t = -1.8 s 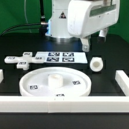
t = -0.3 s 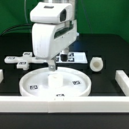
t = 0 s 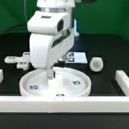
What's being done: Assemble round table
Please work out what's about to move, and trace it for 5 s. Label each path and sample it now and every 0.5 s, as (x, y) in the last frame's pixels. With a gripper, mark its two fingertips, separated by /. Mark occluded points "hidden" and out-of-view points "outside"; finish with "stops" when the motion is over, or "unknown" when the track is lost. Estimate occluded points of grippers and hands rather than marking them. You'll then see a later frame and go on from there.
white round tabletop: (55, 84) (55, 84) (56, 83) (56, 83) (62, 84) (71, 84) (80, 84) (84, 84) (85, 84) stops
gripper: (52, 76)/(60, 67) (52, 88)/(61, 78) (53, 87)/(58, 80) (53, 87)/(58, 80) (58, 88)/(63, 81) (67, 88)/(71, 80) (78, 88)/(83, 81) (83, 88)/(87, 81) (82, 88)/(88, 81) (80, 81)/(89, 72) (80, 69)/(91, 61)

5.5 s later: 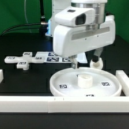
white round tabletop: (86, 84) (86, 84) (86, 84) (86, 84) (86, 84) (86, 84) (86, 84) (85, 84) (83, 84) stops
white cylindrical table leg: (97, 64) (97, 64) (97, 64) (97, 64) (97, 64) (97, 64) hidden hidden hidden (96, 53) (95, 48)
gripper: (78, 68)/(94, 62) (80, 66)/(102, 64) (82, 65)/(104, 65) (84, 64)/(105, 65) (85, 62)/(106, 63) (85, 62)/(105, 63) (86, 64)/(106, 65) (86, 66)/(106, 68) (90, 66)/(102, 67) (89, 54)/(102, 53) (89, 56)/(103, 54)

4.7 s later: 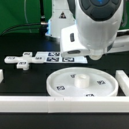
white cylindrical table leg: (96, 53) (95, 46) (94, 51) (89, 52) (85, 54) (83, 57) (82, 60) (83, 62) (82, 65) (81, 66) (80, 66)
gripper: (89, 56)/(102, 54) (88, 49)/(102, 46) (87, 52)/(102, 50) (81, 48)/(96, 46) (75, 49)/(91, 48) (76, 51)/(91, 50) (75, 54)/(90, 53) (76, 56)/(92, 55) (75, 60)/(90, 59) (72, 60)/(93, 59) (70, 52)/(94, 51)

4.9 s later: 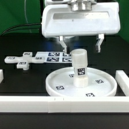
white round tabletop: (81, 84) (81, 84) (81, 84) (81, 84) (81, 84) (81, 84) (85, 84) stops
white cylindrical table leg: (80, 66) (80, 66) (80, 66) (80, 66) (80, 66) (80, 66) (83, 66) (85, 66) (85, 66) (86, 67) (86, 67)
gripper: (70, 55)/(94, 54) (70, 50)/(95, 49) (68, 53)/(92, 49) (69, 57)/(93, 53) (69, 59)/(89, 56) (72, 59)/(87, 56) (76, 58)/(91, 58) (78, 57)/(90, 59) (80, 56)/(88, 60) (86, 56)/(87, 61) (86, 55)/(88, 63)

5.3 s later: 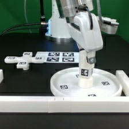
gripper: (84, 55)/(91, 62) (79, 57)/(96, 61) (76, 59)/(98, 59) (75, 60)/(100, 56) (75, 62)/(97, 55) (84, 63)/(97, 56) (85, 64)/(91, 56) (94, 66)/(88, 58) (94, 67)/(83, 59) (90, 66)/(84, 60) (88, 65)/(86, 60)

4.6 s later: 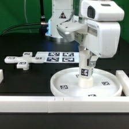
gripper: (90, 66)/(84, 60) (87, 65)/(88, 60) (85, 65)/(91, 60) (80, 64)/(93, 61) (80, 63)/(94, 62) (79, 62)/(94, 64) (83, 61)/(94, 65) (82, 61)/(96, 66) (79, 61)/(100, 64) (77, 63)/(101, 62) (75, 65)/(97, 60)

